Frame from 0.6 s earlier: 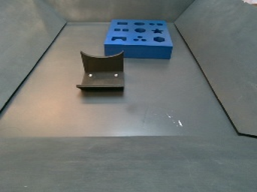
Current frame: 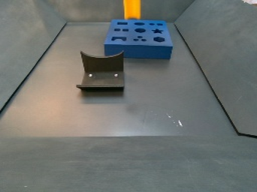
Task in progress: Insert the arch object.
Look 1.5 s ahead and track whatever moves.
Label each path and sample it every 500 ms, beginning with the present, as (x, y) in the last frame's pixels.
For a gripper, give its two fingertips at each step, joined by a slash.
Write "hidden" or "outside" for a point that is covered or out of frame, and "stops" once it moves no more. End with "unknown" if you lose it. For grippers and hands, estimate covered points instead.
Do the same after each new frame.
yellow arch peg: (132, 6) (128, 16) (121, 24) (116, 28)
robot gripper: outside (119, 14)/(137, 13) (111, 23)/(129, 22) (107, 28)/(124, 28)

